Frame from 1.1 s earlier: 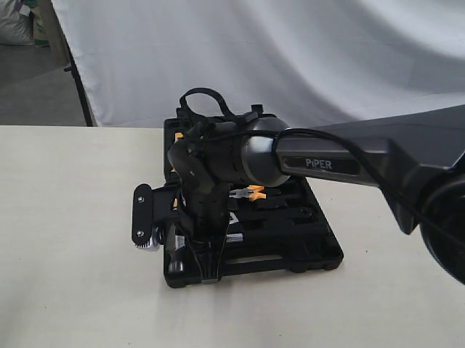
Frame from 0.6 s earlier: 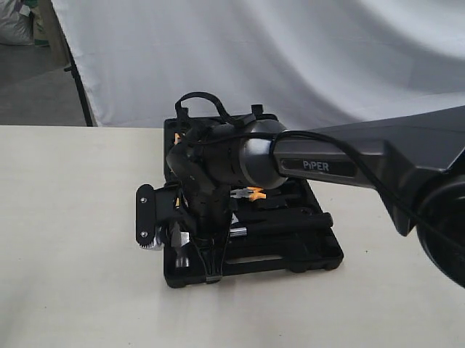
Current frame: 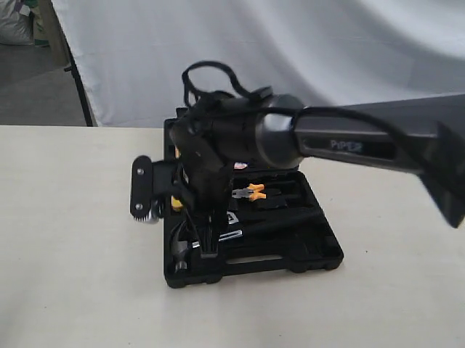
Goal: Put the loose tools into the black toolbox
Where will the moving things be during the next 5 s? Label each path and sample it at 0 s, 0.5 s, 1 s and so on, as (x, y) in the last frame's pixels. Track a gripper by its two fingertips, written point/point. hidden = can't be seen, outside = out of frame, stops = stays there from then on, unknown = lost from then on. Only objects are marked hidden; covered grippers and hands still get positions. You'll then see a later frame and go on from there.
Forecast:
claw hammer with black grip: (244, 233) (244, 233) (244, 241) (244, 235) (244, 240) (244, 240) (240, 245) (238, 249) stops
robot's right gripper: (206, 230)/(205, 195) (226, 177)/(226, 177) (234, 232)/(234, 232) (232, 225)/(232, 225) (232, 203)/(232, 203) (294, 210)/(294, 210) (311, 269)/(311, 269) (311, 257)/(311, 257) (309, 191)/(309, 191) (335, 102)/(335, 102) (411, 176)/(411, 176)

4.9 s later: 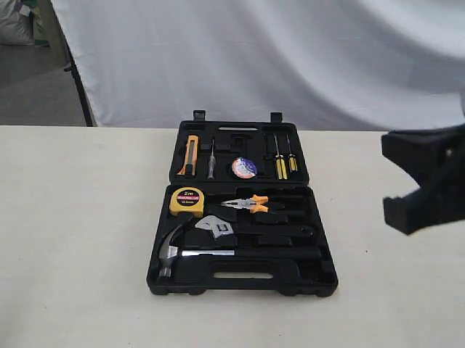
robot's right gripper: (389, 139)/(389, 139) (450, 263)/(450, 263) outside (464, 268)/(464, 268) (464, 273)/(464, 273) outside outside outside stops

